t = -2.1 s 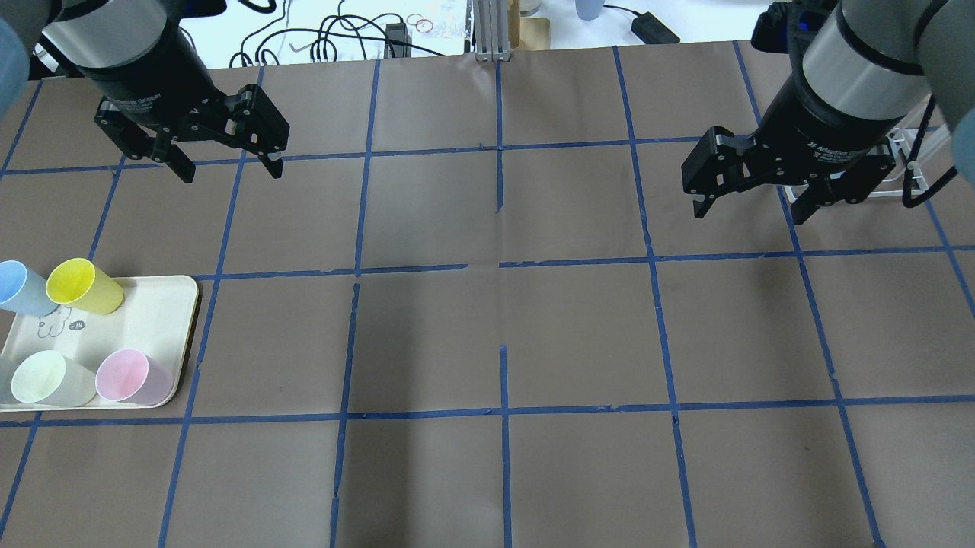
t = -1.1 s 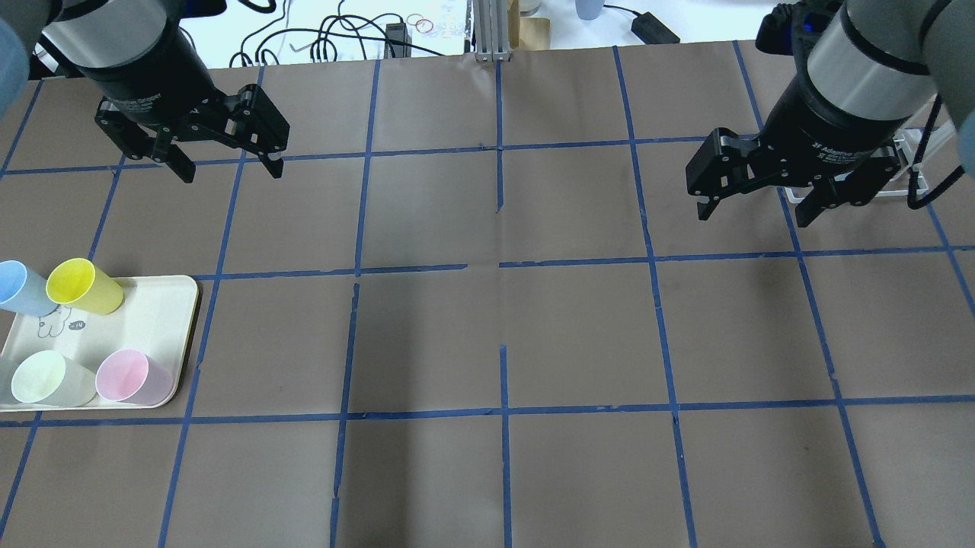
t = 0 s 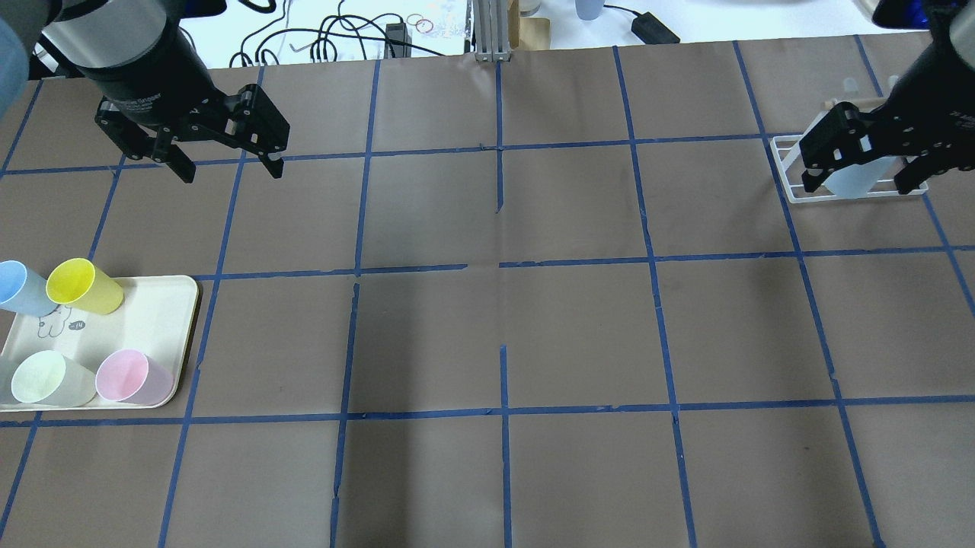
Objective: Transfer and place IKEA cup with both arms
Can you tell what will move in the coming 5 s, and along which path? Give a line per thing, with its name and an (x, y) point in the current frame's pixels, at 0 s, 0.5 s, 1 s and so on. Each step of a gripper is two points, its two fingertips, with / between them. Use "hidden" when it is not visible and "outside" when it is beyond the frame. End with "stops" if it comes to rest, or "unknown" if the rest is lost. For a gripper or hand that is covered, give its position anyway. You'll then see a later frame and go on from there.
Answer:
robot's right gripper: (842, 177)/(925, 175) (879, 165)/(955, 153) (885, 155)/(952, 136) (874, 158)/(934, 138) (862, 161)/(920, 142) (853, 167)/(909, 149) (848, 170)/(902, 153) (847, 165)/(901, 147) (846, 163)/(897, 146) stops

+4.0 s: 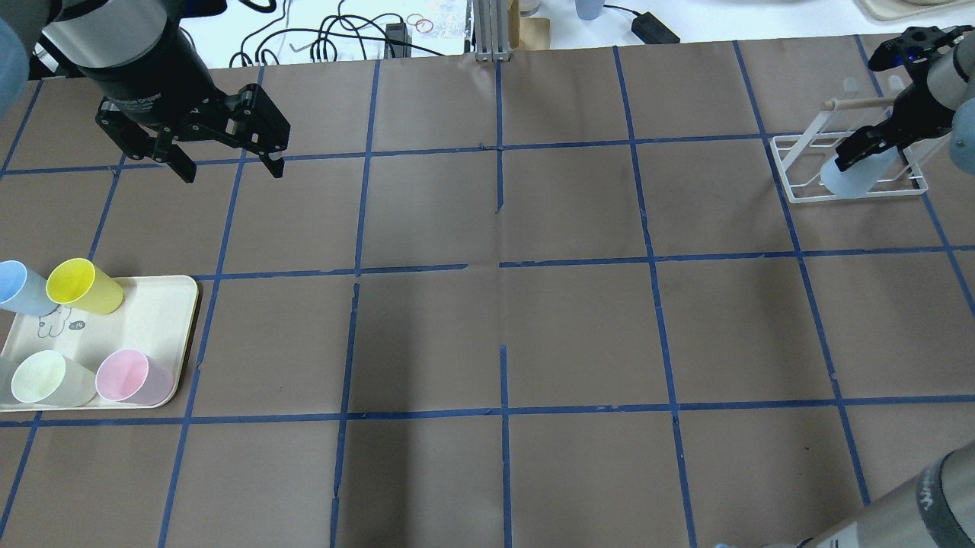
light blue plastic cup: (853, 166) (853, 166) (852, 166) (857, 163) (874, 153) (886, 141) (859, 134) (800, 138) (767, 146) (531, 113) (509, 75)
robot's left gripper: (196, 175)/(277, 170) (196, 175)/(277, 170) (196, 175)/(277, 170) (196, 175)/(277, 170) (197, 173)/(278, 168) (196, 171)/(278, 166) (209, 176)/(288, 167) (250, 197)/(311, 170) (313, 199)/(337, 154) (372, 167)/(364, 110) (422, 136)/(402, 73)
robot's right gripper: (846, 162)/(897, 146) (844, 161)/(892, 146) (847, 161)/(890, 147) (852, 159)/(891, 146) (870, 146)/(911, 132) (892, 131)/(938, 114) (882, 121)/(931, 103) (762, 132)/(812, 122) (612, 140)/(656, 155) (534, 76)/(563, 126) (520, 36)/(533, 104)

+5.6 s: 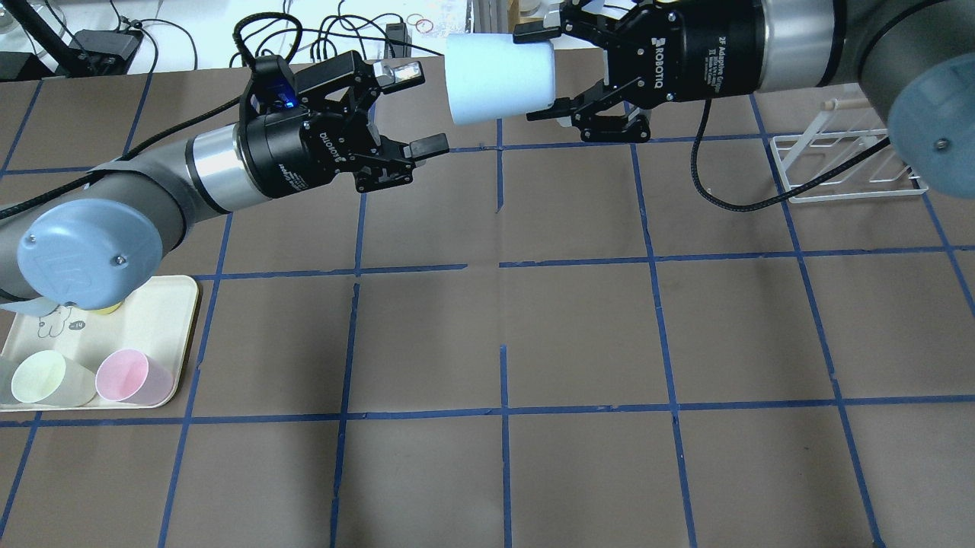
light blue plastic cup: (500, 78) (492, 81) (485, 85) (481, 85) (480, 82) (477, 76) (457, 104) (361, 202) (230, 235) (171, 239) (145, 257)
robot's left gripper: (464, 134)/(441, 68) (481, 136)/(462, 77) (485, 120)/(476, 89) (484, 107)/(482, 99) (484, 106)/(482, 98) (483, 103)/(482, 100) (465, 133)/(464, 130) (351, 217)/(351, 215) (210, 241)/(212, 240) (136, 238)/(138, 238) (122, 255)/(124, 255)
robot's right gripper: (504, 46)/(517, 114) (495, 49)/(510, 116) (495, 49)/(510, 117) (496, 49)/(510, 117) (501, 39)/(518, 124) (517, 20)/(534, 120) outside/(629, 75) (669, 88)/(702, 162) (737, 170)/(806, 218) (745, 207)/(835, 227) (712, 223)/(801, 232)

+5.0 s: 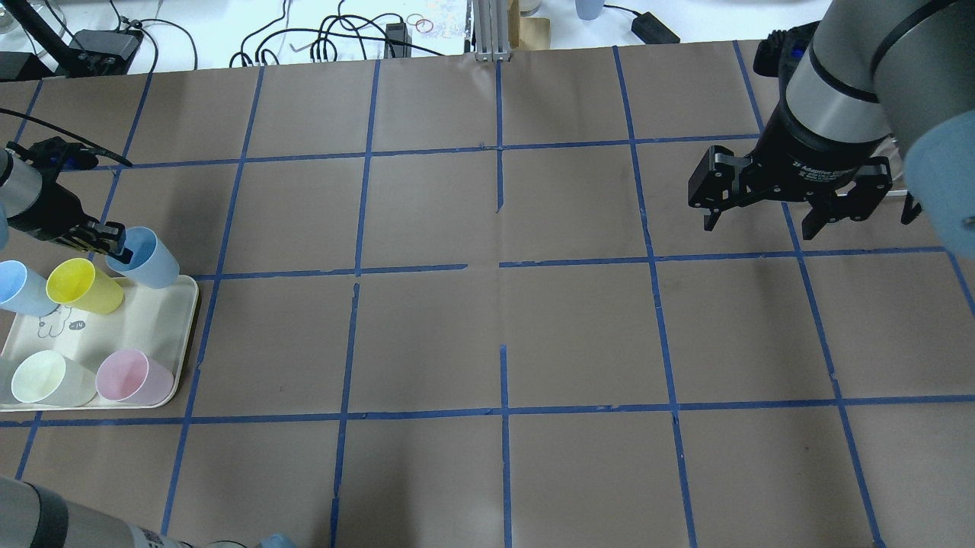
light blue plastic cup: (145, 257) (150, 267) (153, 271) (155, 274) (157, 278) (160, 282) stops
robot's left gripper: (122, 256)/(124, 256) (127, 263)/(130, 263) (132, 269)/(134, 269) (134, 272)/(136, 272) (136, 275)/(138, 275) (139, 279)/(141, 279) (127, 277)/(149, 277) (102, 244)/(145, 242) (146, 166)/(210, 159) (206, 147)/(285, 146) (203, 148)/(286, 146)

